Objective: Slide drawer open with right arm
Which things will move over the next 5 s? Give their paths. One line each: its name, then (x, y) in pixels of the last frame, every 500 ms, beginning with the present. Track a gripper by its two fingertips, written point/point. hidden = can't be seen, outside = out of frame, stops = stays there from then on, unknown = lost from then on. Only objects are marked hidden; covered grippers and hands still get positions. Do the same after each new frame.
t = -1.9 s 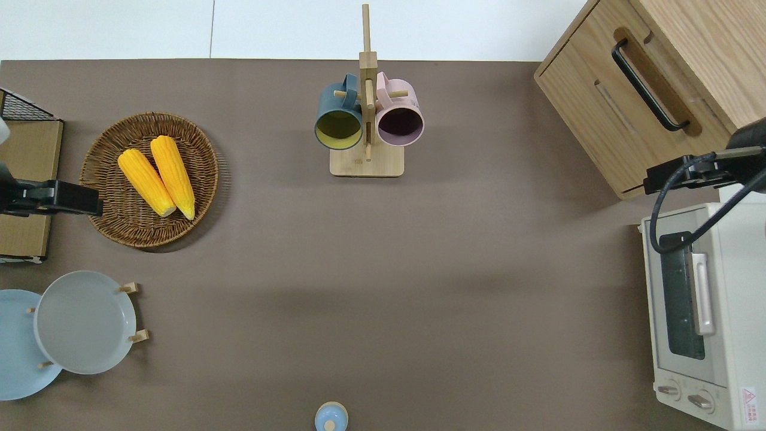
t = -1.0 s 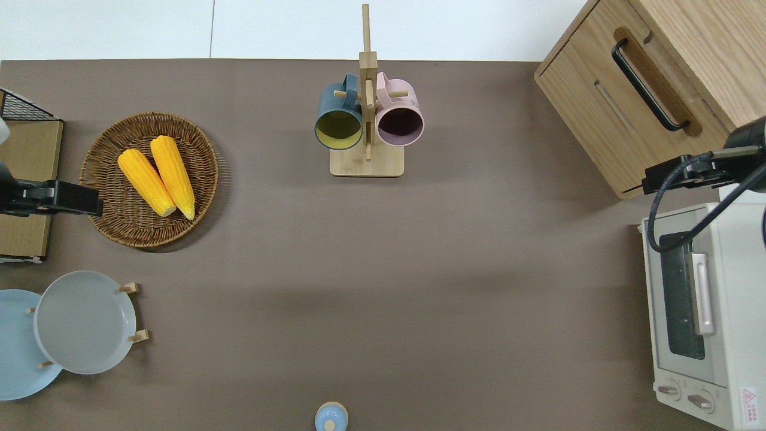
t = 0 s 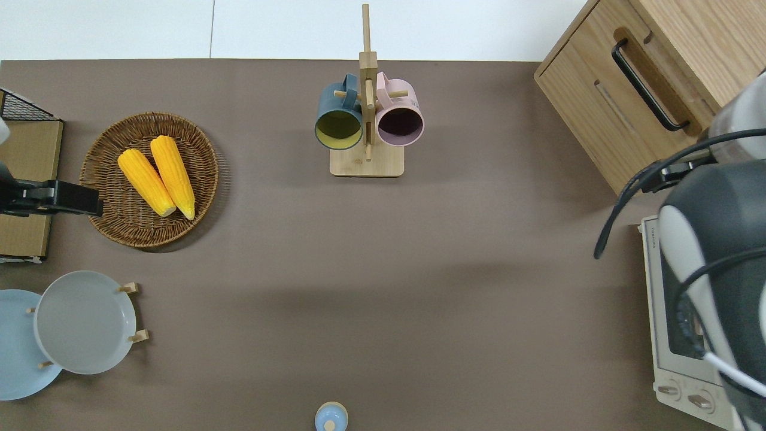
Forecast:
wooden drawer with black handle: (722, 48) (722, 48) (722, 48) (722, 48) (722, 48) (722, 48) (722, 48) (722, 48) (720, 49) (703, 59) (679, 74)
small green carton: hidden hidden hidden hidden hidden hidden hidden hidden hidden (685, 87) (661, 102)
right gripper: (646, 175)/(646, 187) (692, 138)/(689, 149) (707, 97)/(698, 108) (681, 74)/(673, 84) (667, 69)/(659, 78) (668, 63)/(659, 73) (662, 62)/(654, 72) (655, 68)/(649, 76) (652, 73)/(646, 80) (634, 85)/(628, 92) (606, 103)/(601, 110)

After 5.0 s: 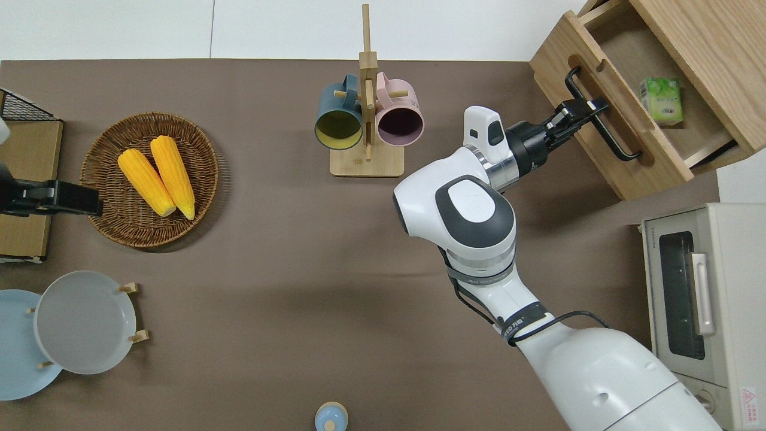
wooden drawer with black handle: (679, 74) (648, 93) (628, 105) (609, 116) (597, 123) (594, 125) stops
small green carton: (661, 102) (632, 121) (611, 133) (592, 144) (581, 152) (579, 154) (577, 154) (576, 154) (576, 154) (576, 154) hidden
right gripper: (606, 103)/(601, 110) (572, 124)/(567, 131) (549, 138)/(544, 145) (529, 151)/(524, 158) (517, 159)/(512, 166) (515, 159)/(509, 168) (516, 156)/(508, 168) (517, 158)/(507, 169) (515, 169)/(505, 175) (508, 176)/(499, 181) (500, 182)/(495, 189)

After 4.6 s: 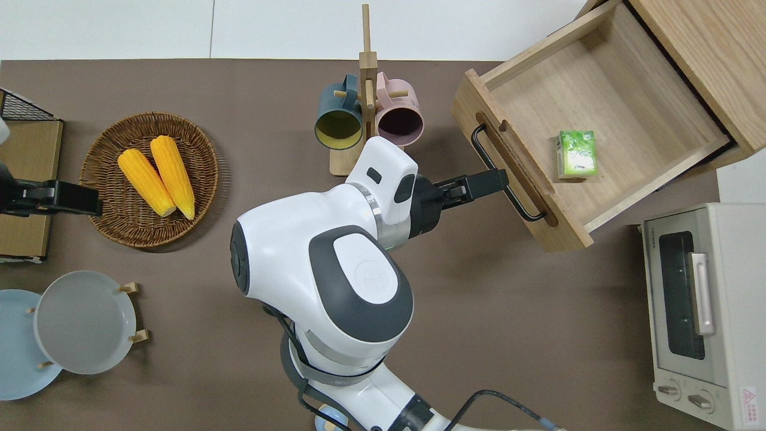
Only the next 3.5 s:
right gripper: (506, 177)/(498, 182) (498, 184)/(494, 191) (494, 187)/(494, 197) (528, 174)/(528, 186) (577, 159)/(577, 172) (609, 150)/(609, 163) stops

